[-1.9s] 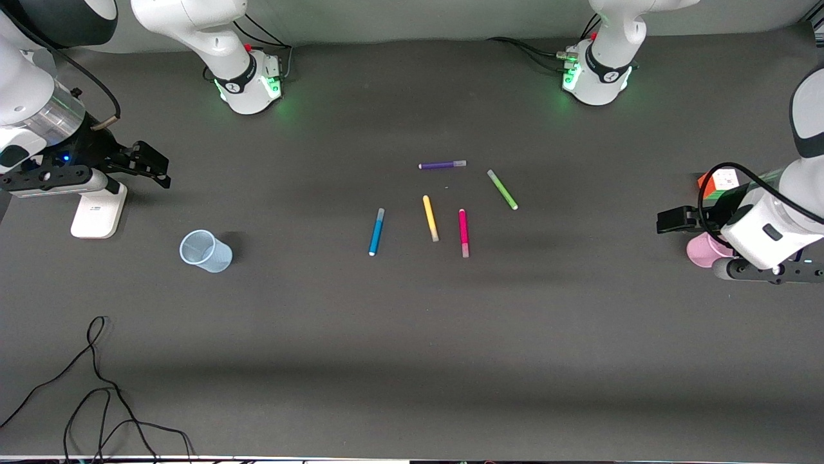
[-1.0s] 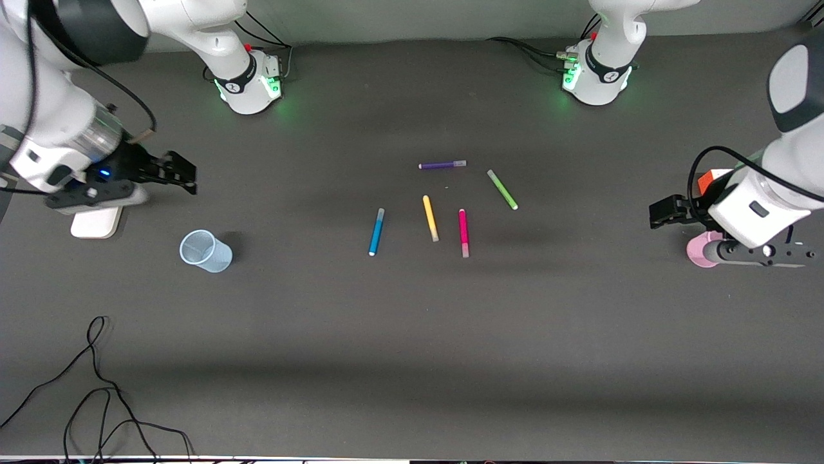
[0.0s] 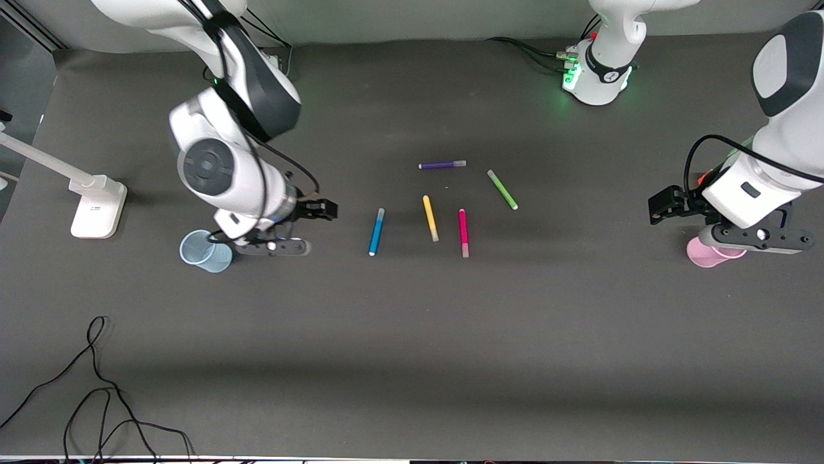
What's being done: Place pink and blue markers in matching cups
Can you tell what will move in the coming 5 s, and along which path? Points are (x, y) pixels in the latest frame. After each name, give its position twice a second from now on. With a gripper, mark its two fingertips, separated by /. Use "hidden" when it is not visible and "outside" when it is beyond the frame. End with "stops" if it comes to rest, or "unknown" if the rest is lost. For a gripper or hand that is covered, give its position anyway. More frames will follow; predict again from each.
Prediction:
blue marker: (376, 232) (376, 232) (376, 232) (376, 232) (375, 232) (364, 239) (295, 256) (197, 259) (186, 255) (191, 256) (197, 258)
robot's left gripper: (654, 220)/(705, 224) (657, 221)/(708, 225) (656, 220)/(707, 224) (635, 220)/(674, 224) (553, 229)/(589, 231) (492, 234)/(523, 235) (471, 237)/(504, 237) (456, 233)/(488, 233) (453, 230)/(485, 230) (455, 228)/(483, 229) (462, 232)/(470, 232)
robot's right gripper: (288, 216)/(328, 216) (327, 226)/(364, 228) (339, 228)/(372, 234) (356, 232)/(386, 239) (364, 236)/(376, 239) (361, 245)/(367, 246) (291, 261)/(298, 262) (187, 266)/(195, 266) stops

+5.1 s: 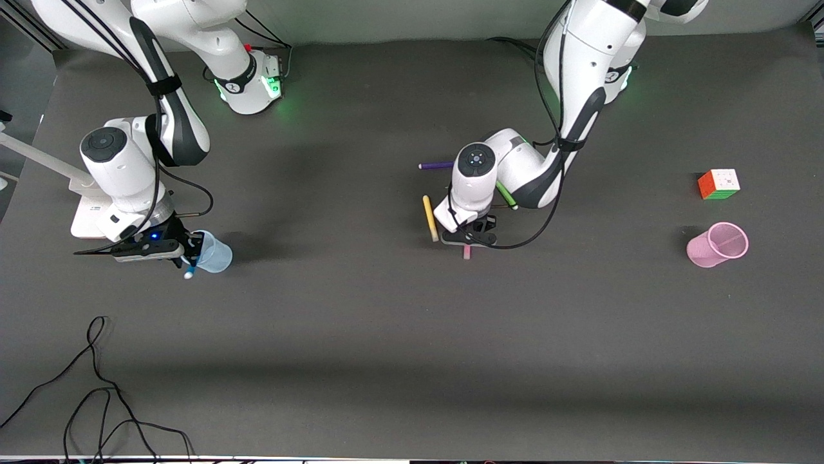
pink marker: (466, 236) (483, 241) (526, 241) (580, 235) (644, 232) (699, 231) (710, 234) (717, 238) (712, 243) (708, 249) (707, 250)
robot's left gripper: (463, 233)/(470, 233) (479, 238)/(485, 238) (523, 235)/(531, 235) (573, 225)/(582, 227) (637, 222)/(646, 225) (706, 220)/(713, 225) (723, 222)/(729, 229) (716, 232)/(721, 238) (715, 241)/(720, 247) (718, 231)/(738, 259) (746, 229)/(776, 264)
robot's right gripper: (180, 265)/(192, 264) (165, 264)/(203, 260) (164, 264)/(203, 260) (160, 264)/(200, 260) (153, 248)/(194, 244) (148, 218)/(190, 213) (138, 190)/(183, 185) (122, 192)/(169, 186) (121, 184)/(167, 179) stops

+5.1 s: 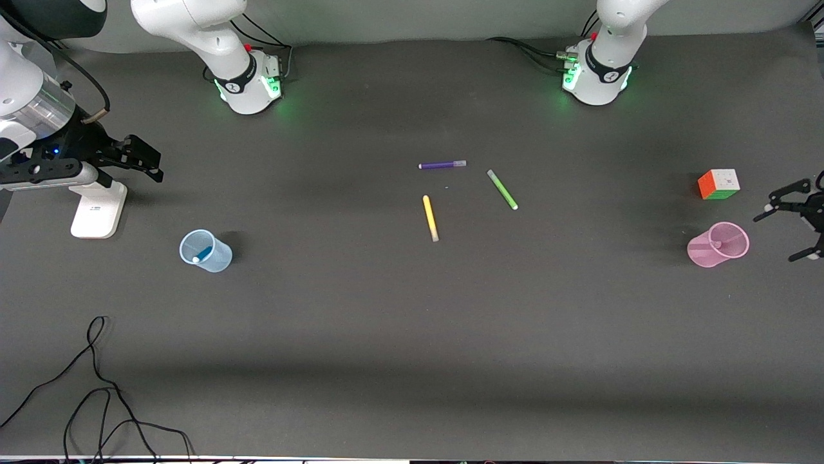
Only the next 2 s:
robot's left gripper: (755, 222)/(788, 258) (752, 202)/(796, 233) (694, 194)/(743, 212) (646, 191)/(696, 199) (647, 188)/(697, 195)

